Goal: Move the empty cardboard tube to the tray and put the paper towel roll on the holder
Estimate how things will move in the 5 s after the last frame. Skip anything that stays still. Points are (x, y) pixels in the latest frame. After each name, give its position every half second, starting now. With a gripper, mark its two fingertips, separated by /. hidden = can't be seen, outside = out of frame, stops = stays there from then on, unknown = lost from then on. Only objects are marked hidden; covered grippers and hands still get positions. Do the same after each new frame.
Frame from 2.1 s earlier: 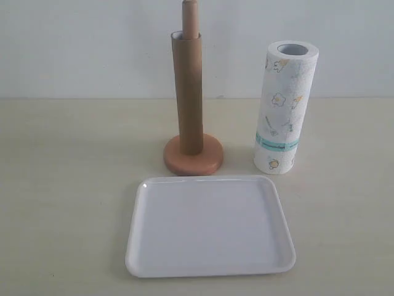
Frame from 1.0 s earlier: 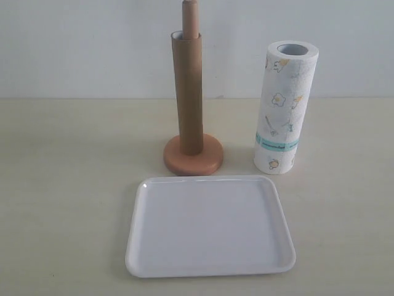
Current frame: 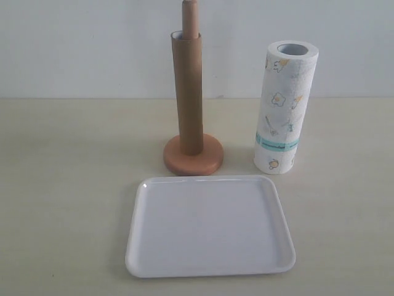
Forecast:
brown cardboard tube: (188, 93) (188, 93) (188, 93) (188, 93) (188, 93) (188, 93) (188, 93) (189, 93) (189, 90) (187, 67) (184, 43)
robot's left gripper: outside (61, 66)/(70, 67) (99, 60)/(134, 77) (140, 69)/(172, 89) (165, 64)/(195, 85) (170, 73)/(199, 93) (178, 84)/(205, 104) (184, 81)/(211, 101) (187, 86)/(205, 99) (186, 64)/(205, 77) outside/(196, 2)

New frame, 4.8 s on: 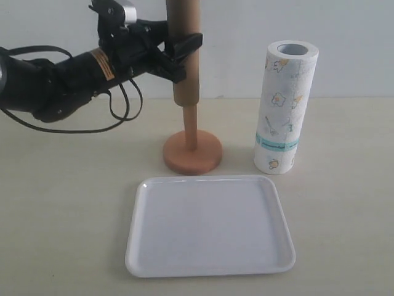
brown cardboard tube: (184, 43) hidden hidden hidden (34, 26) (172, 165) (187, 191) (198, 200) (203, 204) (209, 205) (211, 205)
robot's left gripper: (180, 25)/(202, 39) outside outside outside outside (174, 146)/(179, 182) (196, 175)/(196, 208) (214, 187)/(211, 221) (211, 189)/(211, 223) (218, 189)/(219, 223) (218, 189)/(219, 223)

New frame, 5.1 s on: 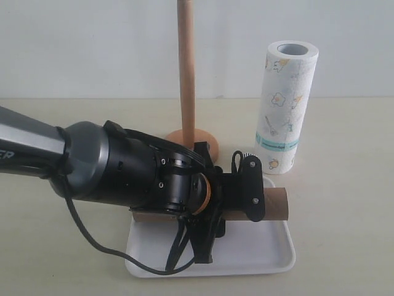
robot's left gripper: (218, 189)/(219, 223) (215, 188)/(216, 226) (207, 186)/(208, 224) (204, 156)/(210, 195) (188, 156)/(190, 158) (89, 200)/(92, 203) (21, 195)/(22, 199) outside outside outside outside

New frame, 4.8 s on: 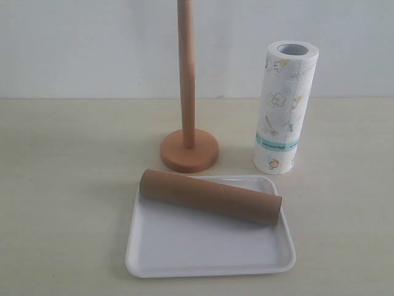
robot's right gripper: outside outside outside outside outside outside outside outside outside (336, 86)/(361, 87) (288, 110)/(342, 109)

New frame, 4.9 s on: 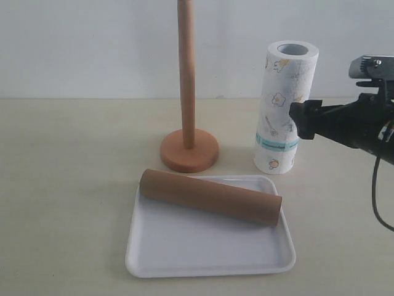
white patterned paper towel roll: (284, 107) (284, 107) (284, 107) (284, 107) (284, 107) (288, 84) (292, 56) (277, 15) (230, 3) (189, 3) (190, 12)
robot's right gripper: (292, 110)/(347, 110) (281, 106)/(334, 100) (279, 90)/(332, 84) (278, 88)/(331, 83) (261, 103)/(308, 98) (264, 101)/(299, 97) (258, 86)/(295, 76) outside outside outside outside

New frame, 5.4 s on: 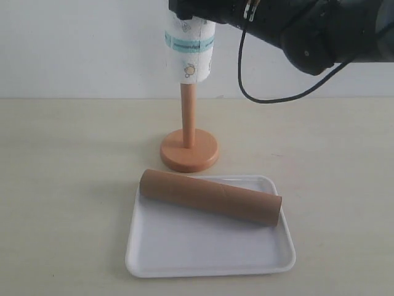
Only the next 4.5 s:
white patterned paper towel roll: (190, 22) (182, 52) (182, 75) (183, 89) stops
robot's right gripper: outside (159, 34)/(196, 31) (162, 66)/(197, 60) (156, 57)/(202, 50) outside outside (202, 18)/(260, 10) (217, 43)/(274, 29) (244, 77)/(301, 58) (304, 127)/(367, 97)

